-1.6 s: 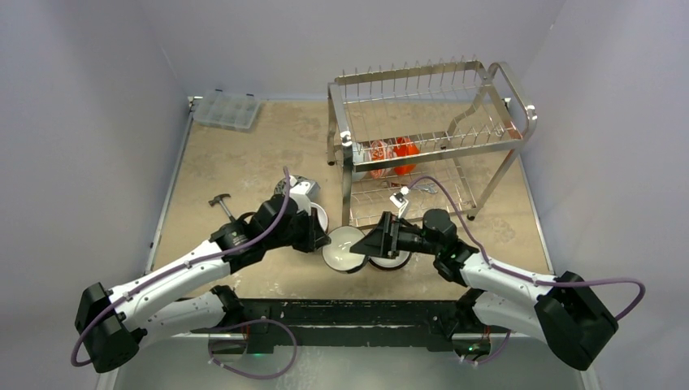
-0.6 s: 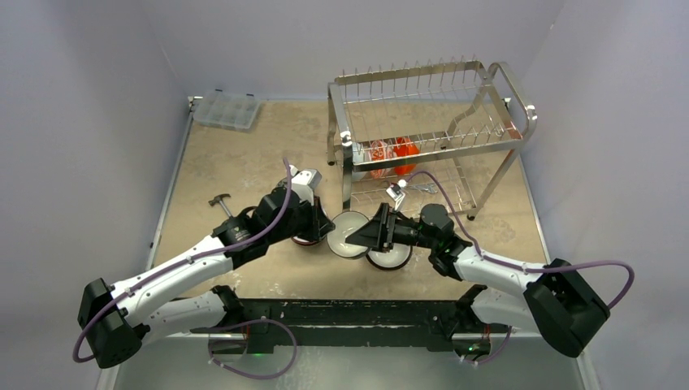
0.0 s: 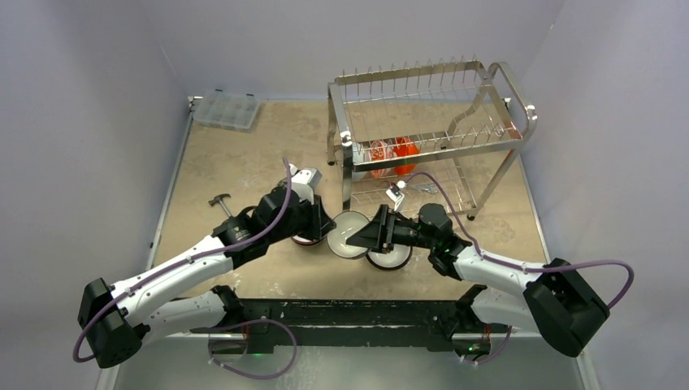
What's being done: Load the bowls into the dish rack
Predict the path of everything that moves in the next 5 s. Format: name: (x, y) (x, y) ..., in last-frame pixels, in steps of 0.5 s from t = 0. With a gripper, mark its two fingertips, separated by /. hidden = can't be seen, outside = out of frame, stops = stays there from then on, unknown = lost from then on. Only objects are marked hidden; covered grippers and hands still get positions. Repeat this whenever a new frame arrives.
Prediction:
teal bowl with white interior: (349, 234) (366, 225) (383, 217) (401, 181) (415, 170) (429, 161) (440, 160) (440, 155) (437, 149) (433, 148) (428, 154)
orange bowl: (406, 155) (406, 155) (406, 155) (406, 155) (406, 155) (406, 154) (406, 154) (406, 154) (406, 154) (406, 154) (394, 169)
robot's left gripper: (333, 223)/(336, 224) (318, 214)/(343, 219) (306, 206)/(332, 205) (304, 208)/(328, 205) (305, 212)/(329, 210) (305, 215)/(329, 212) (306, 216)/(329, 213) (307, 218)/(330, 215) (308, 219)/(330, 217) (310, 223)/(331, 220) (311, 225)/(331, 221)
robot's right gripper: (346, 241)/(351, 244) (353, 237)/(359, 242) (379, 221)/(386, 227) (398, 181)/(409, 186) (407, 172)/(423, 176) (422, 163)/(441, 168) (432, 161)/(453, 166) (432, 151)/(453, 154) (432, 148)/(453, 149) (425, 148)/(446, 145) (439, 155)/(447, 153)

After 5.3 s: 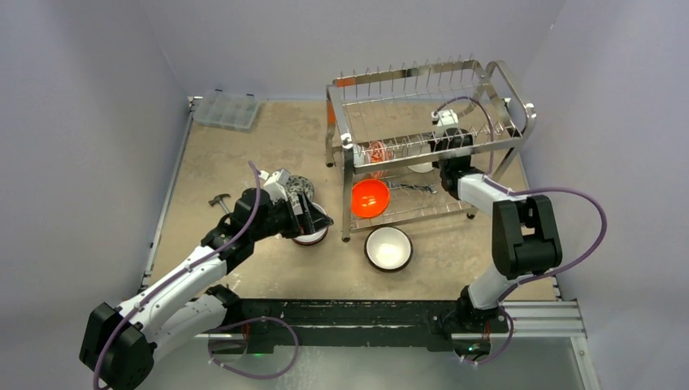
robot's right gripper: (438, 150)/(442, 149) (438, 154)/(439, 154) (441, 154)/(442, 154) (438, 149)/(439, 149) (444, 144)/(445, 144) (442, 139)/(443, 139) (436, 139)/(436, 139) (431, 137)/(431, 136) (429, 138)/(430, 137) (427, 148)/(435, 135) (420, 151)/(429, 136)

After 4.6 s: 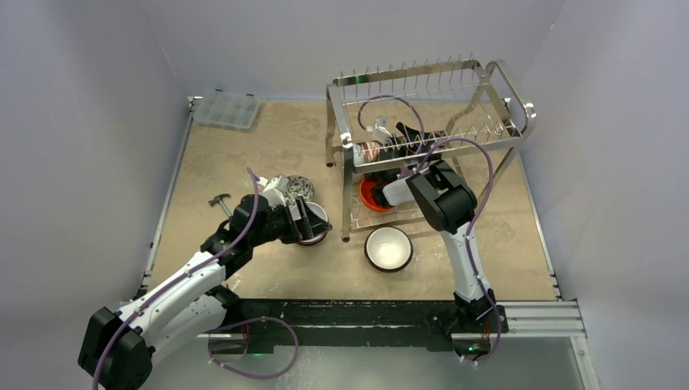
metal dish rack: (423, 143) (420, 148) (417, 152) (417, 152) (417, 152) (417, 152) (414, 150) (412, 148) stops
red and white patterned bowl: (371, 157) (366, 163) (362, 167) (362, 167) (362, 167) (362, 167) (359, 165) (357, 164) (355, 163) (358, 163) (361, 162)
pale blue bowl: (356, 161) (350, 167) (344, 172) (344, 172) (343, 172) (343, 172) (341, 170) stops
robot's left gripper: (311, 230)/(330, 226) (313, 227)/(332, 224) (314, 226)/(332, 223) (315, 208)/(333, 208) (320, 189)/(335, 209) (353, 199)/(362, 219) (356, 198)/(358, 201) (352, 195)/(354, 198) stops
robot's right gripper: (427, 148)/(436, 134) (420, 152)/(429, 137) (422, 157)/(432, 142) (419, 158)/(429, 144) (419, 158)/(429, 144) (418, 158)/(430, 145) (416, 160)/(427, 147) (412, 157)/(425, 146) (402, 154)/(421, 151) (398, 158)/(420, 158) (397, 168)/(423, 170)

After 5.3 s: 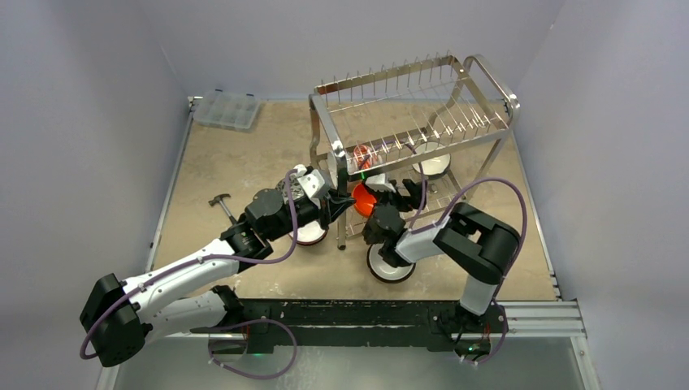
teal bowl with white interior: (431, 159) (431, 158) (429, 151) (426, 149) stops
orange bowl: (368, 198) (369, 197) (368, 187) (364, 182) (360, 178) (360, 182) (362, 191) (365, 201) (369, 218) stops
metal dish rack: (408, 145) (408, 144) (406, 135) (403, 132) (401, 129) stops
red and white patterned bowl: (363, 162) (364, 161) (363, 153) (361, 150) stops
pale blue bowl: (338, 167) (338, 166) (340, 157) (340, 154) stops
robot's left gripper: (351, 193)/(353, 196) (350, 191)/(352, 193) (343, 176)/(347, 179) (335, 166)/(339, 169) (332, 169)/(337, 172) (332, 171)/(336, 173) (305, 166)/(324, 180) (318, 198)/(328, 236) (348, 215)/(342, 249) (372, 230)/(366, 249) (365, 235)/(364, 237)
robot's right gripper: (395, 178)/(424, 179) (385, 187)/(419, 187) (363, 196)/(394, 194) (366, 188)/(390, 194) (367, 186)/(376, 191) (371, 191)/(371, 191) (378, 180)/(378, 180) (382, 199)/(382, 199) (388, 213)/(388, 213) (389, 215)/(389, 215) (375, 218)/(392, 216)

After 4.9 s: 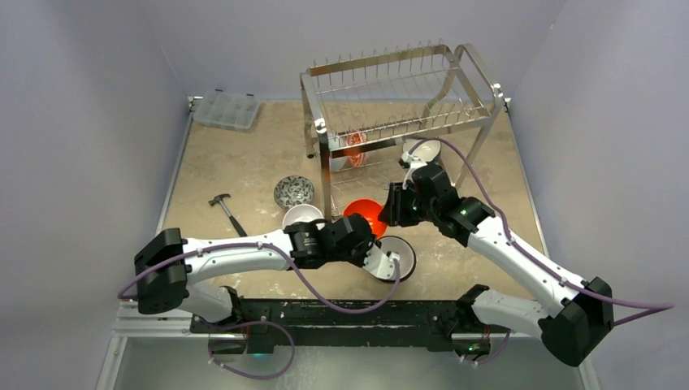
orange bowl: (365, 219) (355, 210) (359, 211) (361, 211) (358, 201) (356, 190) (353, 179) (348, 181) (343, 185) stops
robot's left gripper: (365, 238)/(364, 241) (366, 230)/(366, 232) (370, 232)/(371, 235) (369, 220)/(372, 245) (333, 185)/(357, 218) (291, 180)/(323, 200) (273, 187)/(305, 199) (266, 185)/(291, 189) (269, 186)/(293, 190) stops
robot's right gripper: (379, 216)/(389, 215) (363, 218)/(380, 222) (363, 216)/(370, 219) (365, 215)/(373, 217) (367, 208)/(381, 211) (361, 191)/(378, 191) (347, 187)/(365, 183) (342, 189)/(361, 182) (336, 193)/(355, 185) (333, 196)/(358, 186) (371, 193)/(397, 193)

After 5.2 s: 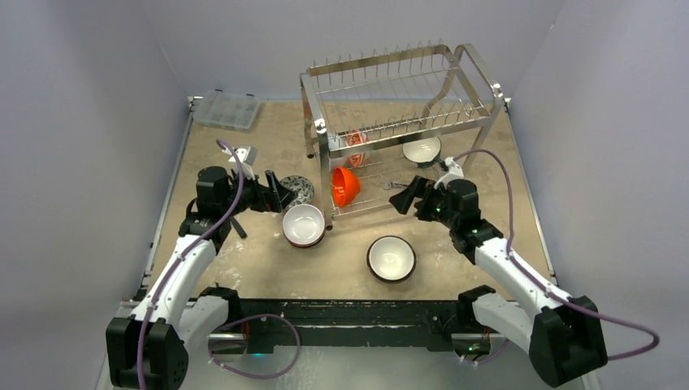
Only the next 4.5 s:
teal bowl with white interior: (421, 151) (421, 151) (420, 151) (418, 155) (413, 164) (410, 168) (404, 171) stops
orange bowl: (344, 186) (344, 186) (344, 186) (340, 187) (331, 188) (327, 190) stops
metal dish rack: (397, 130) (397, 130) (396, 131) (392, 133) (382, 139) (378, 142) stops
maroon bowl with white interior: (304, 225) (304, 225) (303, 226) (298, 228) (290, 233) stops
pale blue bowl: (337, 152) (337, 152) (336, 152) (333, 152) (327, 152) stops
robot's right gripper: (391, 198)/(414, 203) (447, 193)/(462, 212) (481, 171)/(493, 192) (463, 147)/(475, 160) (444, 162)/(457, 172) (421, 166)/(431, 174) (409, 151)/(419, 156) (404, 152)/(414, 158) (411, 161)/(421, 164) (409, 168)/(409, 168)

